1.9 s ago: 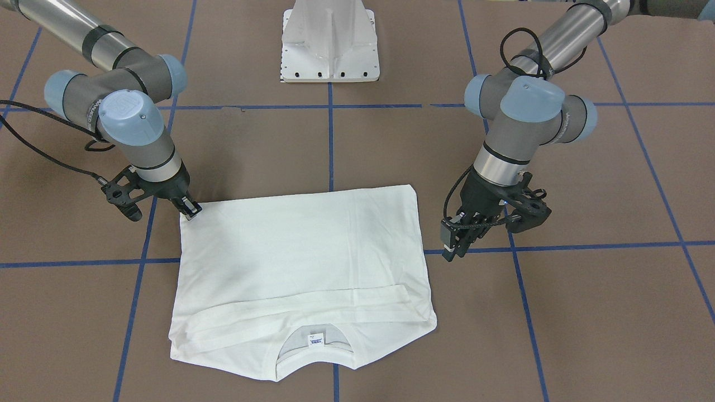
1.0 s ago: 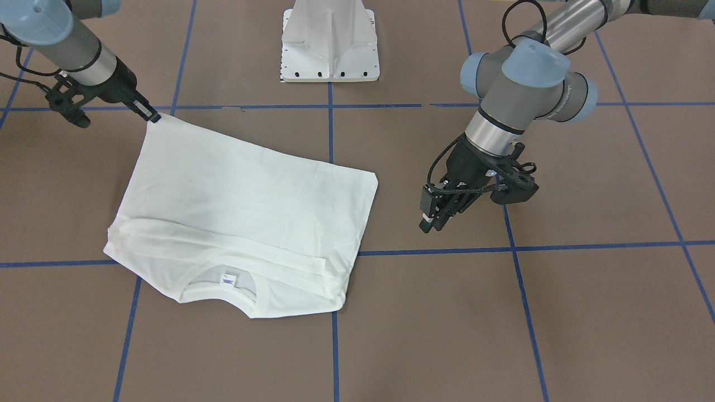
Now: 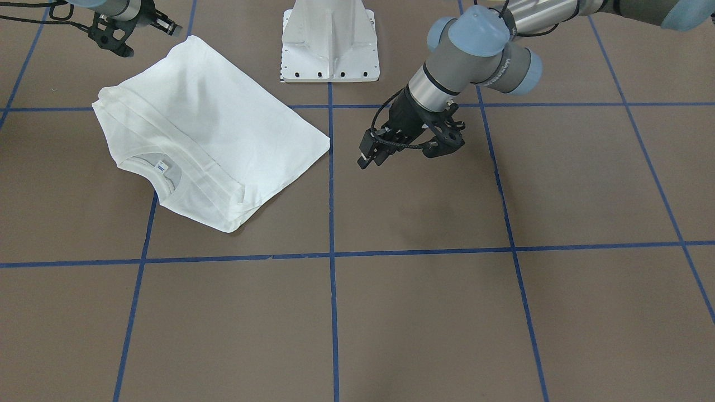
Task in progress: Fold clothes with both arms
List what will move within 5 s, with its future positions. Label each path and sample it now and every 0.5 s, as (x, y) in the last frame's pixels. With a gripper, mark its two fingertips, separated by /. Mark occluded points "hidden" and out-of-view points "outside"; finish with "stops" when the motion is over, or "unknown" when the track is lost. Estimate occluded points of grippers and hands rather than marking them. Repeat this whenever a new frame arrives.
white T-shirt: (208, 136) (208, 136) (208, 136) (208, 136) (208, 136) (208, 136) (208, 136) (232, 149) (256, 174) (279, 207) (299, 237)
robot's left gripper: (374, 163)/(361, 166) (356, 129)/(337, 137) (342, 113)/(322, 122) (335, 126)/(316, 135) (332, 132)/(316, 140) (331, 134)/(320, 139) (326, 137)/(324, 138) (337, 158)/(337, 158) (376, 224)/(376, 224) (384, 315)/(384, 315) (388, 311)/(375, 314)
robot's right gripper: (177, 32)/(157, 19) (205, 140)/(178, 120) (199, 175)/(171, 157) (197, 177)/(169, 159) (196, 178)/(167, 160) (194, 180)/(165, 162) (191, 184)/(163, 165) (191, 184)/(162, 165) (192, 183)/(164, 164) (194, 182)/(166, 163) (209, 178)/(179, 161)

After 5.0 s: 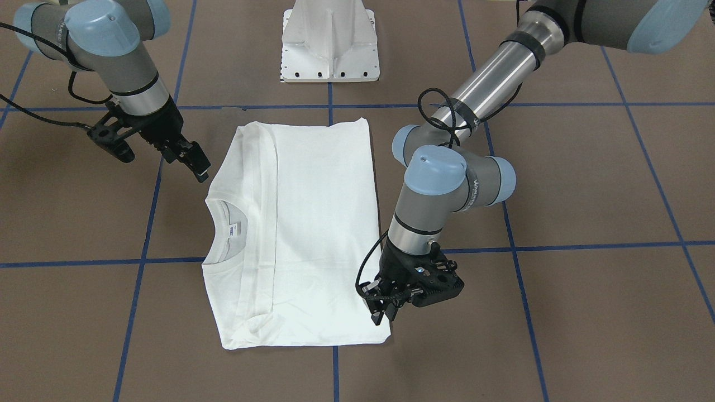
robot's left gripper: (386, 319)/(378, 321) (408, 213)/(382, 211) (415, 187)/(389, 183) (413, 184)/(387, 181) stops
robot's right gripper: (204, 179)/(175, 162) (258, 156)/(224, 147) (277, 130)/(239, 135) (271, 125)/(236, 135) (273, 130)/(240, 141) (269, 131)/(236, 141) (242, 137)/(209, 148) (218, 129)/(182, 138) (252, 130)/(215, 136) (269, 153)/(232, 159) (247, 180)/(208, 187)

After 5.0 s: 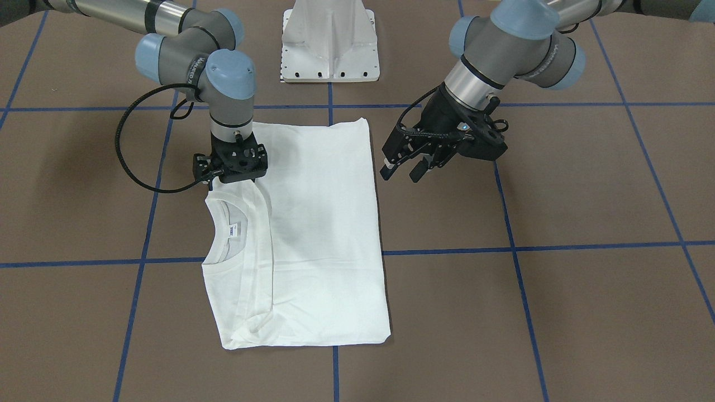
robot's left gripper: (411, 180)/(384, 178) (412, 179)/(384, 177) (412, 178)/(385, 174) (417, 177)/(389, 174) (423, 174)/(389, 170) (423, 170)/(388, 165) (424, 170)/(389, 164) (429, 166)/(395, 160) stops
robot's right gripper: (250, 179)/(212, 187) (224, 169)/(183, 173) (246, 157)/(209, 149) (263, 150)/(238, 134) (259, 147)/(236, 130) (256, 143)/(236, 124) (251, 142)/(234, 125) (250, 141)/(236, 126) (250, 137)/(240, 127) (246, 131)/(246, 130) (249, 130)/(246, 126)

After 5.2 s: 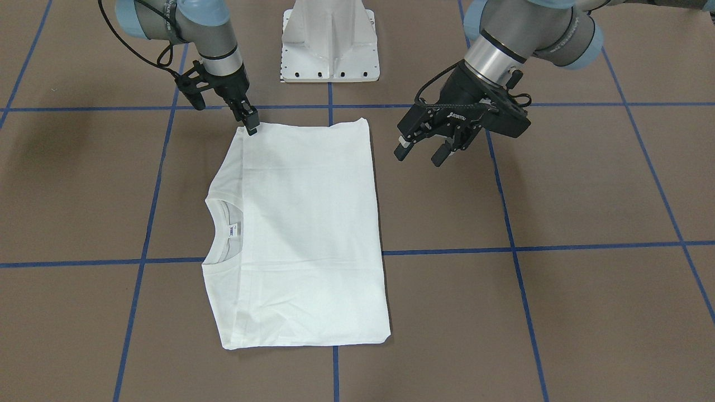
white T-shirt: (299, 237) (299, 237) (299, 237) (298, 234) (294, 227) (290, 219) (284, 205) stops
robot's left gripper: (433, 165)/(398, 159) (433, 165)/(398, 159) (433, 164)/(398, 157) (433, 163)/(399, 157) (433, 158)/(399, 152) (419, 123)/(389, 119) (392, 96)/(364, 98) (376, 94)/(349, 99) (374, 97)/(348, 101) (370, 102)/(349, 106) (365, 103)/(349, 106)
robot's right gripper: (252, 133)/(242, 121) (252, 140)/(234, 119) (247, 141)/(235, 128) (243, 137)/(241, 134) (244, 129)/(243, 128) (245, 112)/(244, 111) (245, 99)/(244, 98) stops

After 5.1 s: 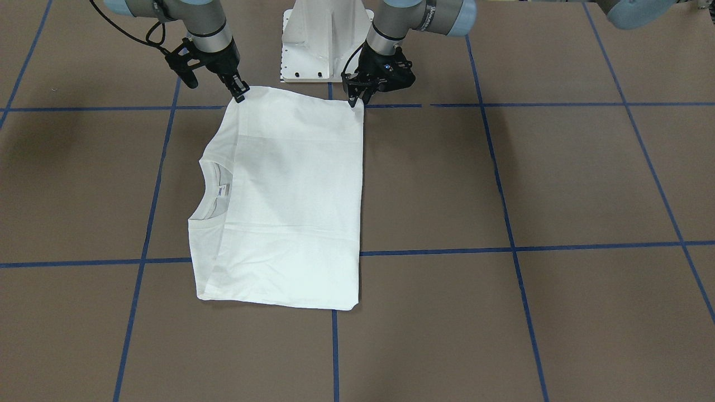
white T-shirt: (283, 201) (283, 201) (283, 191) (283, 180) (283, 200) (284, 220) (281, 237) stops
robot's left gripper: (364, 103)/(350, 106) (356, 104)/(355, 104) (339, 78)/(338, 78) (337, 63)/(336, 63) (353, 115)/(352, 115) (354, 185)/(353, 185) (359, 231)/(358, 231) (395, 267)/(379, 271) (438, 254)/(411, 255) (535, 216)/(507, 208) (684, 177)/(645, 163)
robot's right gripper: (240, 100)/(239, 99) (240, 100)/(239, 99) (240, 95)/(239, 94) (229, 89)/(228, 88) (228, 134)/(227, 133) (228, 196)/(227, 195) (228, 250)/(226, 248) (198, 291)/(182, 276) (162, 299)/(126, 275) (47, 243)/(4, 234) outside

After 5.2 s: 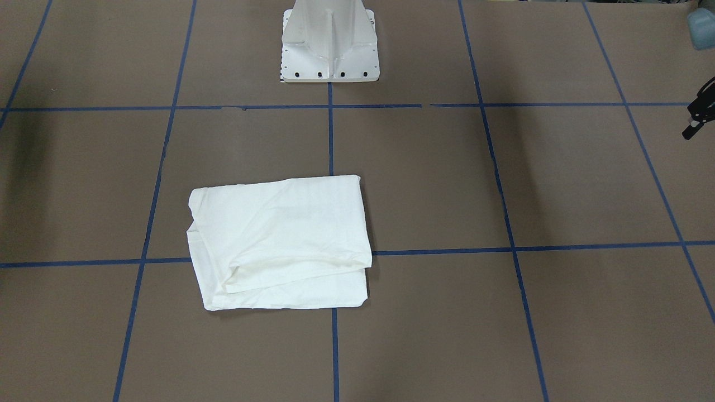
robot's left gripper: outside/(684, 141) outside/(713, 128) outside outside stops

